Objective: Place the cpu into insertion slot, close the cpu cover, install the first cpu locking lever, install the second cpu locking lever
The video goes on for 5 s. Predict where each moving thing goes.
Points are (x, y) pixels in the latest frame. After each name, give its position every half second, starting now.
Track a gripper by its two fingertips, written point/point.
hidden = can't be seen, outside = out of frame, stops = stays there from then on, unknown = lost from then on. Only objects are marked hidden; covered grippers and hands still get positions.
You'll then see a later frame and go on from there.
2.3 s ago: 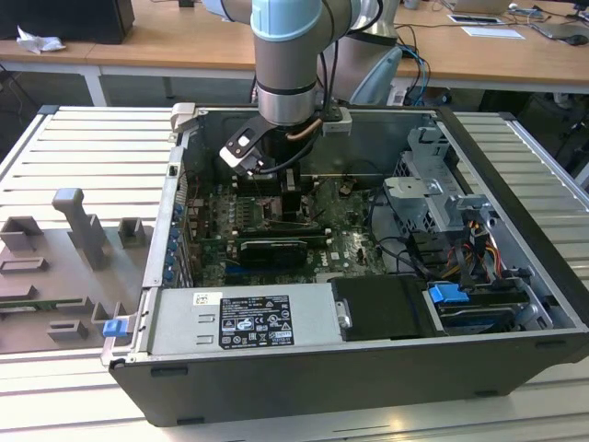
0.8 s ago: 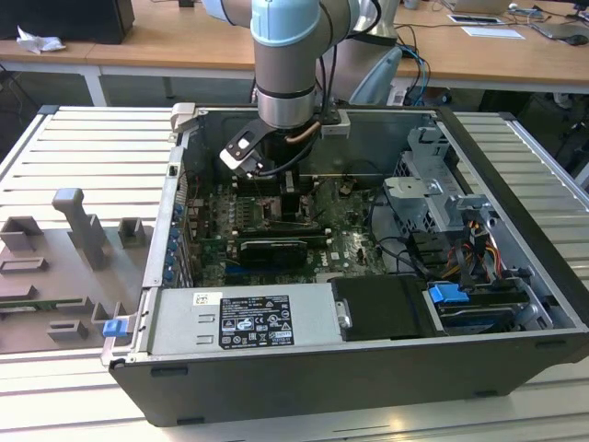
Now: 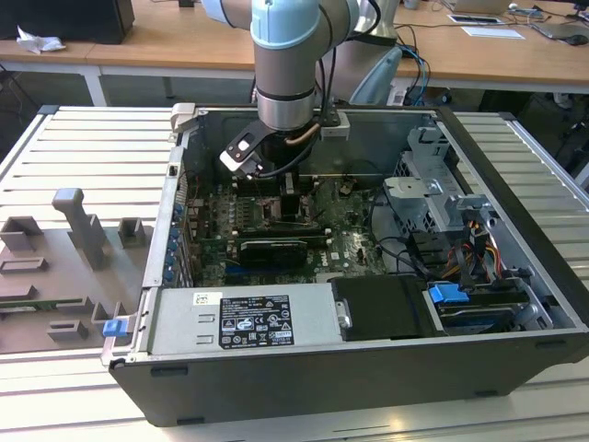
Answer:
gripper: (288, 224)/(286, 206) (288, 224)/(286, 206) (288, 225)/(286, 204) (288, 224)/(286, 203) (289, 222)/(286, 200) (289, 218)/(286, 197) (289, 215)/(287, 197) (289, 211)/(287, 201) (289, 206)/(288, 206) stops

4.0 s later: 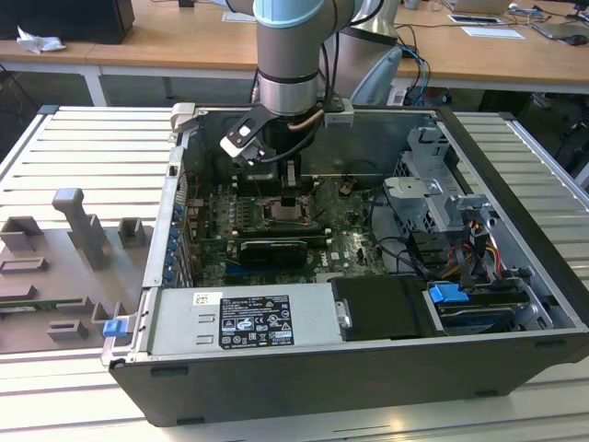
gripper: (289, 206)/(288, 206) (289, 205)/(289, 204) (289, 203)/(289, 202) (290, 202)/(290, 202) (291, 201)/(291, 201) (292, 200)/(292, 200) (292, 196)/(292, 195) (296, 195)/(296, 195) (296, 189)/(296, 189) (301, 188)/(301, 188) (303, 184)/(303, 184)

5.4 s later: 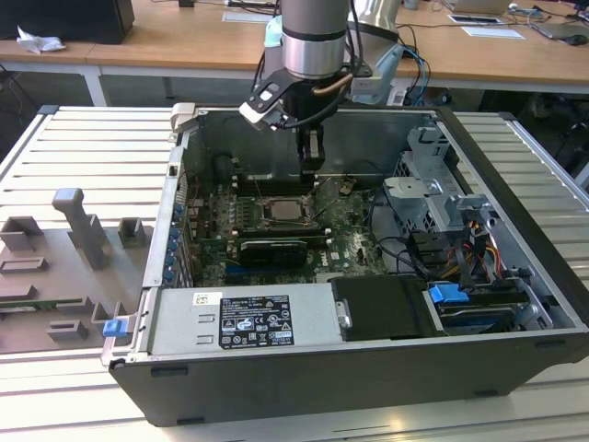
gripper: (307, 184)/(307, 184) (308, 180)/(307, 180) (308, 180)/(308, 180) (309, 180)/(309, 180) (311, 180)/(311, 180) (313, 180)/(313, 180) (316, 180)/(315, 180) (318, 180)/(318, 180) (322, 180)/(322, 180) (328, 180)/(328, 180) (331, 180)/(331, 180)

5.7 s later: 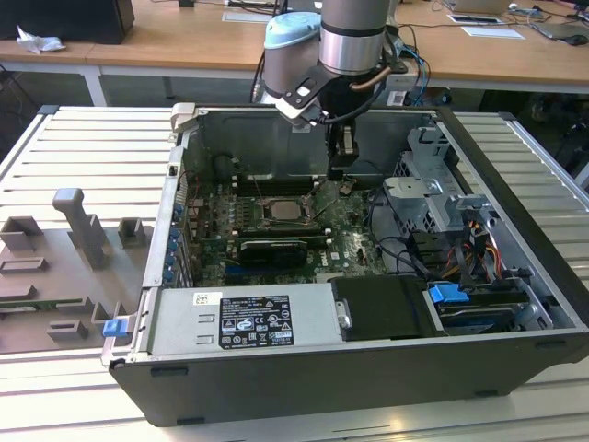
gripper: (335, 180)/(335, 180) (338, 180)/(338, 180) (344, 182)/(344, 182) (346, 186)/(346, 185) (345, 190)/(345, 190) (343, 190)/(343, 190) (339, 190)/(339, 190) (336, 190)/(336, 190) (334, 190)/(334, 190) (331, 190)/(331, 190) (329, 191)/(329, 190)

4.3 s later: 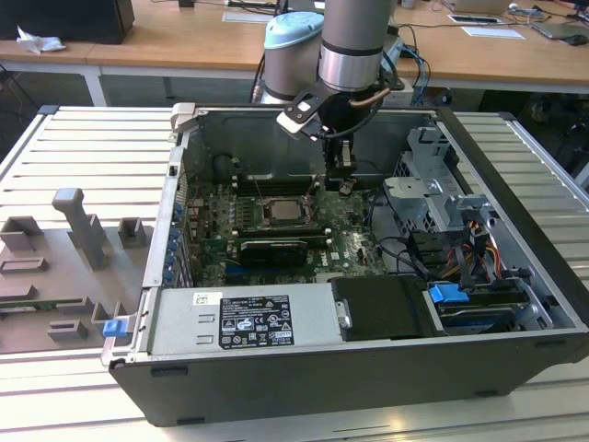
metal cpu cover: (313, 194) (311, 194) (309, 194) (308, 194) (305, 194) (300, 199) (295, 203) (290, 207) stops
gripper: (332, 190)/(332, 190) (330, 190)/(330, 190) (327, 191)/(327, 190) (323, 191)/(323, 190) (319, 191)/(319, 190) (316, 191)/(316, 191) (312, 191)/(312, 191) (309, 195)/(308, 195) (301, 198)/(301, 198) (299, 203)/(299, 203) (298, 205)/(298, 205)

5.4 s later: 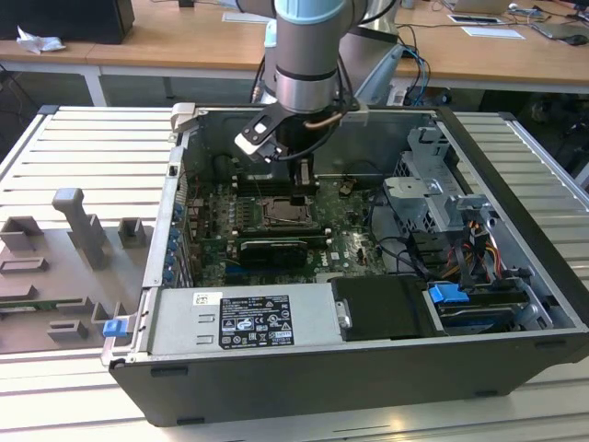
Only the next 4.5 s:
gripper: (297, 206)/(297, 205) (294, 206)/(294, 206) (288, 206)/(288, 206) (284, 207)/(284, 206) (280, 207)/(280, 207) (279, 211)/(279, 211) (278, 212)/(278, 212) (278, 213)/(278, 213) (282, 213)/(282, 213) (284, 209)/(283, 209)

